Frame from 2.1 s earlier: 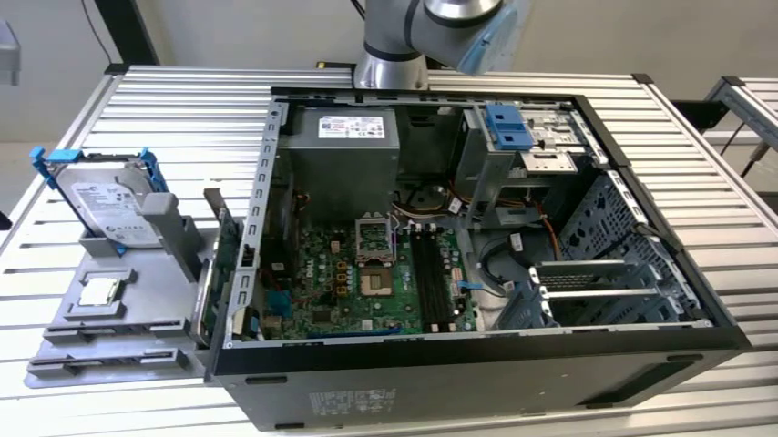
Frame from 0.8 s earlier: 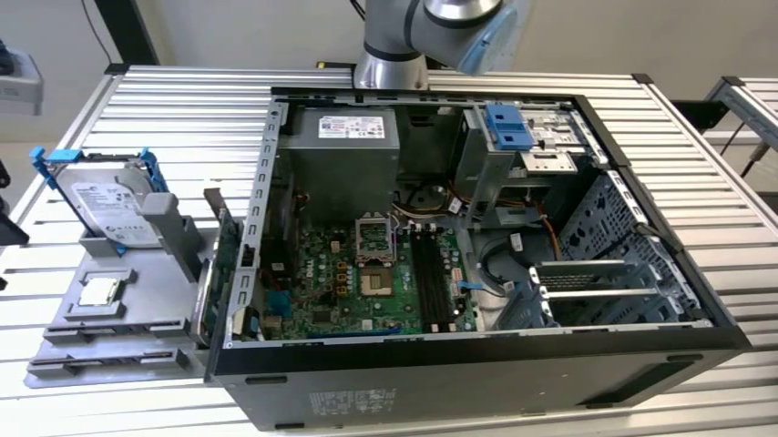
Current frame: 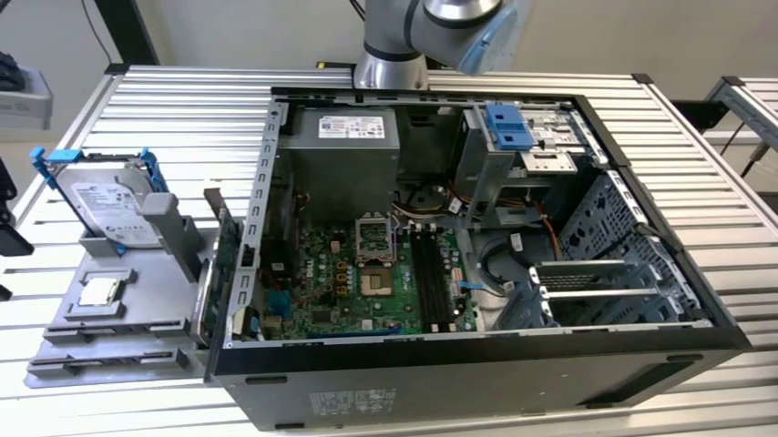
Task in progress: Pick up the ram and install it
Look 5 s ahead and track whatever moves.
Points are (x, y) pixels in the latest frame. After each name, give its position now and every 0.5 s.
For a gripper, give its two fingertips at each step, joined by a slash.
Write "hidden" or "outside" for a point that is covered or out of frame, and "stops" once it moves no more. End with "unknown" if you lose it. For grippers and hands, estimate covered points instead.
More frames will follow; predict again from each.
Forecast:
black two-finger gripper: (33, 251)/(11, 295) (39, 257)/(19, 300) (45, 262)/(26, 306) (52, 268)/(34, 312) (58, 274)/(41, 318) (63, 279)/(47, 323) (69, 285)/(52, 328) (74, 291)/(58, 334) (78, 299)/(62, 342) (83, 308)/(67, 351) (86, 314)/(71, 356)

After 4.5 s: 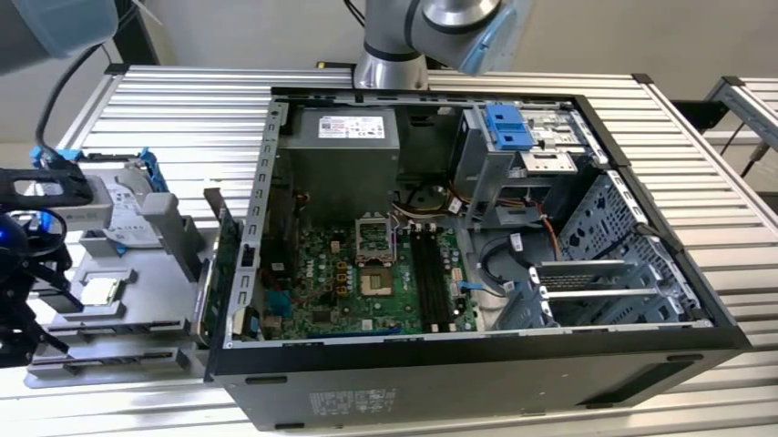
black two-finger gripper: (83, 308)/(67, 351) (86, 314)/(71, 356) (90, 320)/(76, 362) (94, 325)/(80, 368) (98, 329)/(85, 371) (102, 332)/(90, 374) (107, 335)/(94, 377) (110, 338)/(98, 379) (111, 339)/(98, 380) (108, 347)/(102, 369) (105, 353)/(103, 361)

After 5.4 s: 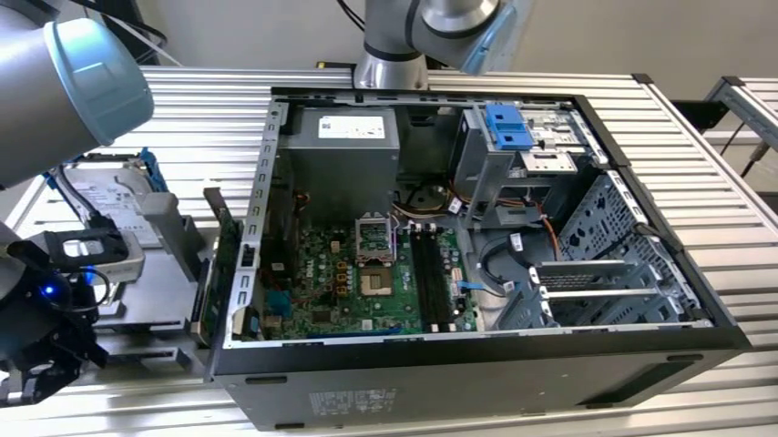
RAM stick: (105, 362) (101, 359) (93, 353) (85, 347) (73, 337) (64, 329) (54, 319) (48, 314) (47, 313) (45, 311) (37, 303)
black two-finger gripper: (105, 354)/(103, 361) (102, 352)/(100, 358) (95, 347)/(93, 353) (89, 341)/(86, 347) (77, 331)/(74, 337) (64, 323)/(62, 329) (54, 314)/(51, 320) (48, 309)/(46, 315) (47, 308)/(44, 314) (44, 305)/(42, 311) (34, 297)/(31, 303)

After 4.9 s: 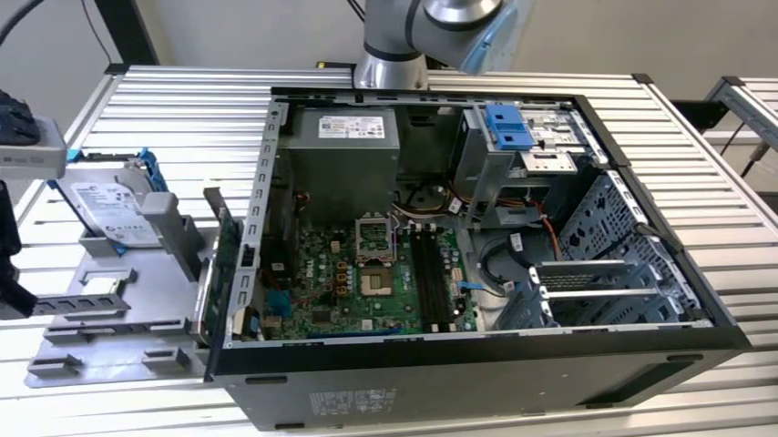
RAM stick: (39, 305) (28, 295) (19, 285) (11, 276) (9, 264) (8, 253) (6, 242) (4, 230) (3, 222) (3, 217) (2, 211)
black two-finger gripper: (36, 299)/(34, 305) (23, 289)/(21, 295) (12, 279)/(10, 285) (2, 268)/(0, 274) outside outside outside outside outside outside outside

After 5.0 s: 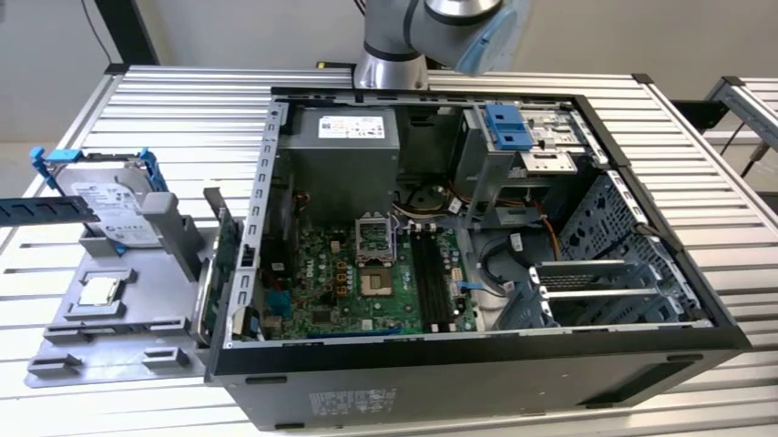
RAM stick: (2, 211) (29, 210) (58, 210) (89, 209) (122, 208) (153, 207) (183, 205) (213, 204) (245, 203) (277, 202) (303, 200)
black two-finger gripper: outside (33, 202)/(30, 208) (53, 202)/(51, 208) (88, 202)/(85, 208) (120, 200)/(118, 206) (152, 199)/(149, 205) (182, 198)/(179, 204) (212, 197)/(209, 203) (242, 195)/(240, 201) (272, 194)/(271, 200) (299, 192)/(298, 198)

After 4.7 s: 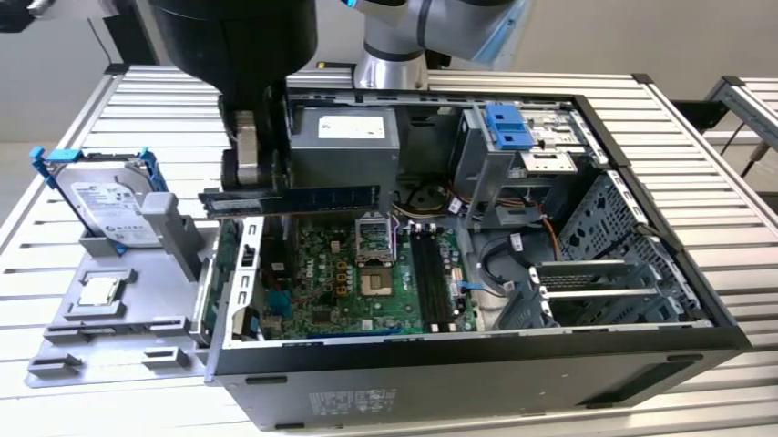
RAM stick: (289, 202) (313, 199) (336, 197) (357, 194) (378, 191) (400, 188) (422, 185) (437, 182) (447, 180) (445, 173) (442, 162)
black two-finger gripper: (284, 193)/(283, 199) (310, 191)/(308, 197) (333, 188)/(332, 194) (355, 185)/(355, 191) (378, 182)/(378, 188) (400, 179)/(401, 185) (423, 176)/(424, 182) (439, 173)/(440, 179) (450, 171)/(451, 177) (447, 164)/(448, 170) (443, 152)/(444, 158)

